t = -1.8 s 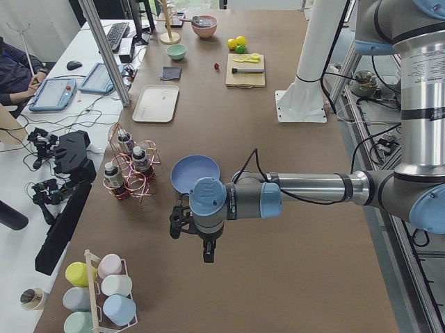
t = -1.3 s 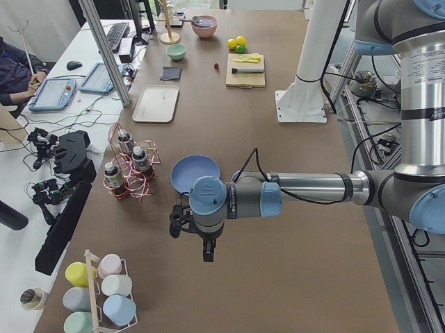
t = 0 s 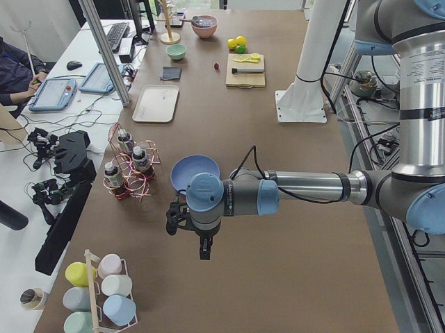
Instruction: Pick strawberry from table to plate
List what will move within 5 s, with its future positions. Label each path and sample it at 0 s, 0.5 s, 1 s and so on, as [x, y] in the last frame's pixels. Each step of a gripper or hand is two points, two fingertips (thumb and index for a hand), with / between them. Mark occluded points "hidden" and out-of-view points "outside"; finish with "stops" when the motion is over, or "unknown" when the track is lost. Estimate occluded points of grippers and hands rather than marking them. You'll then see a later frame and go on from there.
blue plate: [195, 174] [195, 174] [195, 174] [195, 174] [195, 176] [195, 176] [195, 175] [195, 175] [195, 175] [192, 163] [187, 147]
robot's left gripper: [206, 253]/[209, 226] [203, 250]/[207, 223] [193, 235]/[201, 209] [174, 214]/[185, 190] [176, 210]/[183, 186] [180, 207]/[184, 186] [182, 203]/[185, 184] [183, 200]/[186, 185] [186, 200]/[189, 188] [188, 193]/[188, 192] [183, 169]/[183, 168]
robot's right gripper: [225, 12]/[224, 6] [225, 12]/[224, 6] [222, 11]/[221, 6] [217, 10]/[215, 5] [210, 14]/[209, 10] [204, 32]/[204, 27] [204, 38]/[204, 32] stops

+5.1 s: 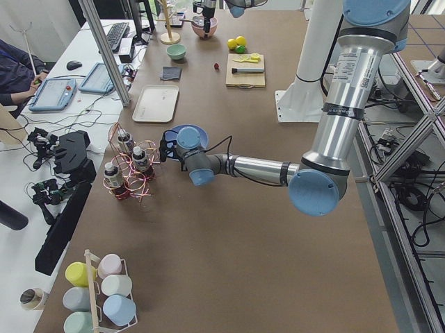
blue plate: [186, 141] [193, 128] [200, 115] [205, 104] stops
robot's left gripper: [183, 162]/[183, 161] [189, 133]/[189, 132] [201, 120]/[201, 119] [206, 118]/[206, 117] [206, 119]/[205, 113] [195, 136]/[196, 120] [183, 178]/[188, 160] [177, 208]/[185, 187] [176, 213]/[184, 191] stops
robot's right gripper: [205, 39]/[204, 33] [205, 39]/[204, 33] [205, 39]/[205, 33] [206, 39]/[205, 33] [206, 39]/[205, 33] [206, 42]/[206, 36] [209, 51]/[209, 45] [214, 63]/[214, 57] [216, 70]/[216, 63] stops

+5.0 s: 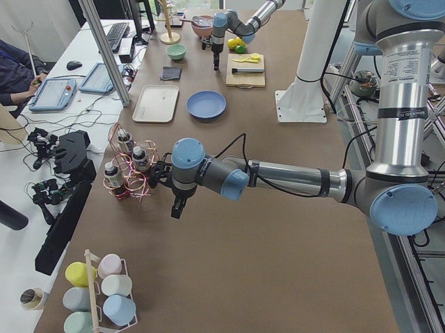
hand on the left: [35, 78]/[34, 83] [35, 79]/[34, 84] [35, 79]/[34, 84] [20, 60]/[16, 61] [9, 47]/[4, 45] outside outside outside outside [1, 23]/[0, 19] [1, 23]/[0, 18]
robot's left gripper: [178, 214]/[186, 193] [177, 214]/[186, 192] [178, 215]/[186, 193] [178, 216]/[187, 194] [179, 217]/[187, 195] [181, 220]/[189, 197] [181, 220]/[189, 197] [181, 220]/[189, 198] [182, 221]/[189, 198] [183, 223]/[189, 200] [183, 226]/[189, 202]
robot's right gripper: [214, 72]/[214, 65] [214, 70]/[214, 67] [212, 68]/[212, 65] [206, 70]/[206, 67] [198, 86]/[199, 83] [198, 99]/[200, 96] [205, 105]/[206, 102] [205, 106]/[207, 102] [201, 104]/[205, 96] [190, 82]/[193, 74] [190, 41]/[190, 33]

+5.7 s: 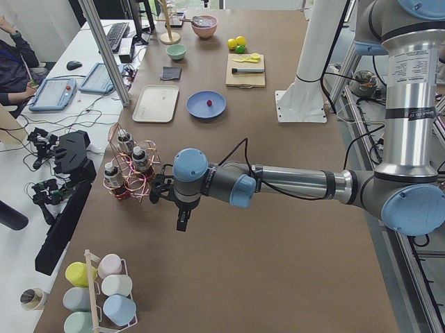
robot's left gripper: [183, 226]/[189, 203] [187, 232]/[192, 208] [189, 238]/[193, 213] [196, 245]/[198, 220] [198, 247]/[200, 222] [199, 248]/[200, 223] [199, 249]/[201, 224] [200, 250]/[201, 225] [201, 252]/[202, 227] stops
robot's right gripper: [206, 9]/[202, 3] [214, 3]/outside [213, 2]/outside [214, 3]/outside stops

